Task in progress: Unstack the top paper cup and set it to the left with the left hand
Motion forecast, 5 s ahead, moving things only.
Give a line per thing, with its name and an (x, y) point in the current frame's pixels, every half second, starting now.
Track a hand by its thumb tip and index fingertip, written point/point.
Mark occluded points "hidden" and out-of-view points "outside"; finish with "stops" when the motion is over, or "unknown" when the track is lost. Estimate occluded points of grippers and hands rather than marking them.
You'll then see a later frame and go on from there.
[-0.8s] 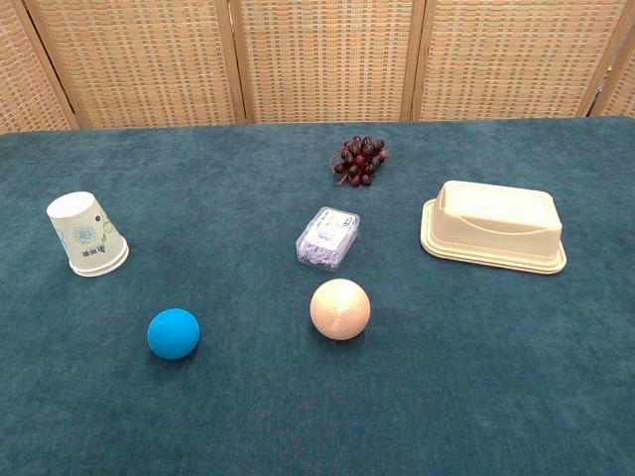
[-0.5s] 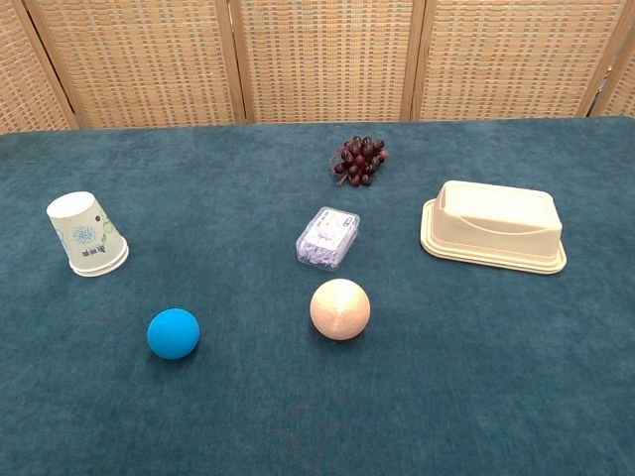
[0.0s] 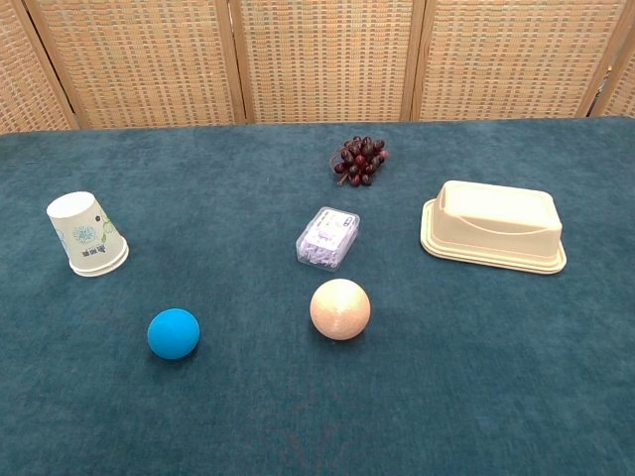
white paper cup with blue flower print: (86, 233) (86, 233) (86, 233) (86, 233) (86, 233) (86, 233) (86, 233) (90, 225) (81, 186) (44, 139) (9, 164)
white paper cup with green fern print: (88, 237) (88, 237) (88, 237) (88, 237) (88, 237) (88, 237) (88, 237) (93, 230) (103, 230) (109, 233) (109, 233)
left robot hand: outside outside outside (0, 177)/(24, 136) (38, 217)/(71, 177) (49, 223)/(82, 183) (53, 225)/(86, 185) (61, 217)/(87, 181) (51, 177)/(74, 142) (18, 127)/(32, 91) outside

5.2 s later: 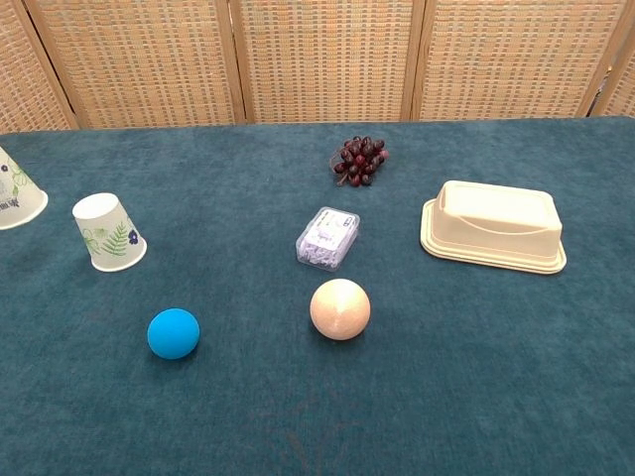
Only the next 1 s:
white paper cup with blue flower print: (3, 184) (21, 228) (27, 236)
left robot hand: outside (0, 224)/(16, 191) (0, 204)/(31, 138)

